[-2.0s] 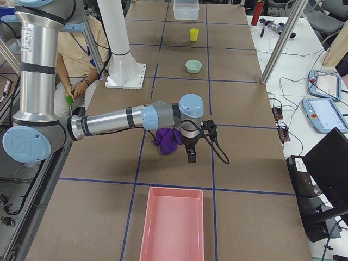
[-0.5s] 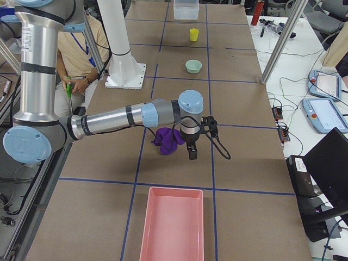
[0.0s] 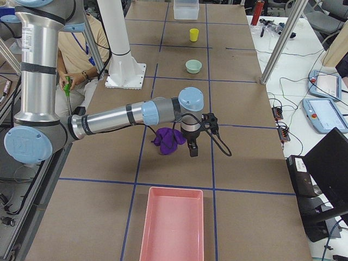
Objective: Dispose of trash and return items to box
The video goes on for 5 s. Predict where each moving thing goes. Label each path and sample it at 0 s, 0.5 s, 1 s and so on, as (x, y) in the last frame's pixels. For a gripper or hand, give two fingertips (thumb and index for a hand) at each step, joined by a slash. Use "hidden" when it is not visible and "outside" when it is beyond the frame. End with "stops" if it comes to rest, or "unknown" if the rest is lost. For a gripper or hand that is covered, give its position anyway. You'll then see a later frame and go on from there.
yellow cup: (194, 35) (194, 35) (194, 35) (194, 35) (194, 35) (194, 35) (195, 31) (196, 24) (195, 13) (194, 1) (192, 2)
green-handled reacher tool: (69, 98) (69, 98) (69, 99) (70, 101) (70, 101) (66, 112) (61, 120) (57, 122) (53, 123) (49, 125) (48, 125)
hand on the left: (68, 83)/(64, 89) (68, 83)/(64, 88) (69, 82)/(65, 87) (70, 81)/(66, 86) (71, 79)/(67, 83) (70, 81)/(66, 85) (68, 83)/(64, 88) (67, 84)/(62, 89) (64, 84)/(59, 90) (61, 84)/(57, 89) (60, 85)/(56, 89)
hand on the right: (65, 76)/(70, 88) (65, 76)/(70, 88) (66, 78)/(71, 88) (68, 80)/(72, 88) (68, 79)/(71, 86) (67, 81)/(70, 88) (66, 82)/(69, 91) (64, 82)/(67, 92) (65, 83)/(67, 93) (67, 85)/(69, 92) (68, 85)/(70, 91)
robot's left gripper: outside (198, 1)/(194, 5) (196, 15)/(193, 19) (195, 25)/(195, 30) (194, 28)/(194, 33) (193, 32)/(192, 36) (192, 35)/(192, 37) (193, 31)/(193, 32) (196, 11)/(196, 11) (193, 1)/(193, 1) (191, 3)/(191, 3)

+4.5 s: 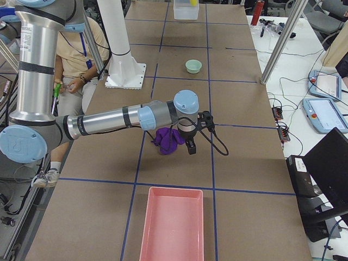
purple cloth: (169, 140) (169, 140) (169, 140) (169, 140) (169, 140) (169, 140) (169, 140) (169, 140) (171, 140) (173, 141) (175, 146)
yellow cup: (194, 1) (192, 2) (191, 3) (191, 6) (191, 10) (191, 12) (191, 12) (191, 12) hidden hidden hidden
green-handled reacher tool: (49, 125) (48, 125) (47, 125) (47, 125) (47, 125) hidden hidden hidden hidden hidden (72, 109)
hand on the left: (61, 84)/(57, 89) (60, 85)/(56, 89) (60, 85)/(56, 90) (61, 86)/(57, 90) (62, 88)/(58, 92) outside outside outside outside outside (73, 95)/(68, 98)
hand on the right: (67, 85)/(69, 92) (68, 85)/(69, 91) (68, 85)/(70, 91) (67, 84)/(69, 91) (64, 83)/(66, 92) (63, 85)/(63, 94) (61, 89)/(61, 96) outside outside outside (70, 93)/(74, 103)
robot's left gripper: (194, 1)/(194, 1) (191, 2)/(191, 3) (191, 6)/(191, 6) (190, 10)/(190, 10) (190, 11)/(189, 12) (195, 5)/(193, 8) outside outside/(201, 1) (202, 4)/(202, 8) (200, 18)/(200, 21) (190, 40)/(190, 44)
robot's right gripper: (185, 135)/(191, 152) (185, 136)/(190, 153) (184, 136)/(190, 152) (183, 135)/(189, 151) (183, 134)/(189, 151) (183, 127)/(187, 143) (176, 121)/(176, 136) (169, 124)/(168, 138) (166, 131)/(165, 139) (166, 131)/(166, 132) (173, 135)/(173, 136)

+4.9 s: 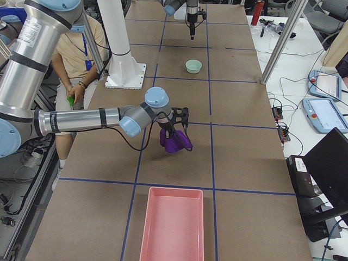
purple cloth: (175, 141) (177, 162) (179, 184) (179, 202) (173, 211) (170, 221) (170, 232) (170, 237) stops
mint green bowl: (194, 66) (194, 66) (194, 66) (194, 66) (194, 66) (194, 66) (194, 64) (196, 52) (199, 29) (203, 5) (198, 0)
hand on the right: (70, 93)/(74, 103) (71, 93)/(73, 103) (71, 94)/(72, 102) (71, 94)/(72, 102) (72, 94)/(72, 102) (72, 94)/(73, 102) (72, 94)/(73, 102) (72, 94)/(73, 102) (72, 94)/(73, 102) (72, 94)/(73, 102) (77, 88)/(77, 95)
robot's left gripper: (192, 35)/(193, 38) (186, 53)/(187, 57) (186, 58)/(187, 63) (187, 61)/(189, 66) (188, 63)/(190, 67) (189, 66)/(189, 66) (191, 64)/(191, 64) (200, 44)/(200, 44) (205, 19)/(205, 19) outside outside
robot's right gripper: (171, 132)/(171, 132) (181, 153)/(181, 154) (182, 177)/(183, 178) (175, 195)/(175, 197) (170, 204)/(171, 205) (166, 216)/(166, 217) (164, 222)/(166, 236) (175, 201)/(178, 224) (188, 167)/(192, 188) (190, 156)/(194, 176) (192, 149)/(195, 167)

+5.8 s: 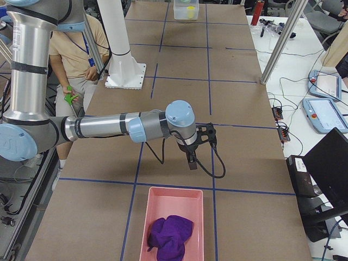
hand on the right: (86, 74)/(87, 79) (80, 65)/(77, 68) outside outside outside outside outside outside outside outside outside
robot's left gripper: outside outside outside outside outside/(199, 1) outside outside stops
robot's right gripper: (191, 148)/(194, 166) (191, 147)/(194, 166) (190, 146)/(193, 164) (186, 143)/(190, 162) (186, 141)/(189, 159) (186, 141)/(189, 159) (186, 143)/(189, 161) (186, 143)/(188, 161) (185, 144)/(188, 162) (182, 149)/(185, 166) (174, 153)/(179, 170)

